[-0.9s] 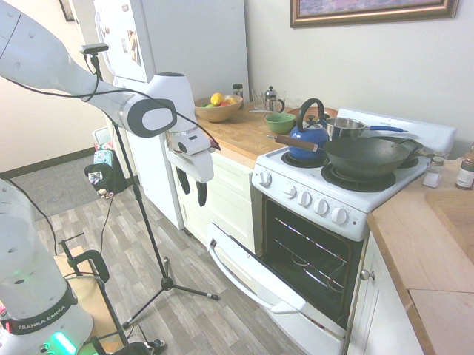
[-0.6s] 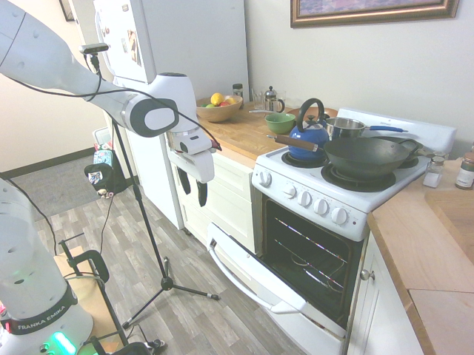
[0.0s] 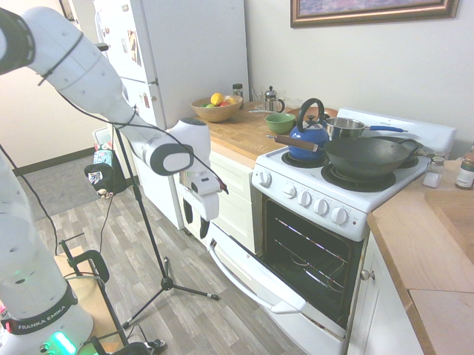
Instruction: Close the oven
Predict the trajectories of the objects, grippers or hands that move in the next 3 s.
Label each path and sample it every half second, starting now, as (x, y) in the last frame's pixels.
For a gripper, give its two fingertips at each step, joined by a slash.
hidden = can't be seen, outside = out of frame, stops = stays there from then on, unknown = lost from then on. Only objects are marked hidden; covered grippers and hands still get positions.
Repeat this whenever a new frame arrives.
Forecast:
white oven door: (270, 283) (270, 283) (270, 283) (274, 281) (288, 273) (298, 266) (302, 263)
gripper: (204, 236)/(192, 223) (207, 265)/(195, 251) (232, 267)/(219, 254) (240, 267)/(227, 254) (250, 246)/(237, 236) (265, 224)/(251, 216) (252, 210)/(238, 203)

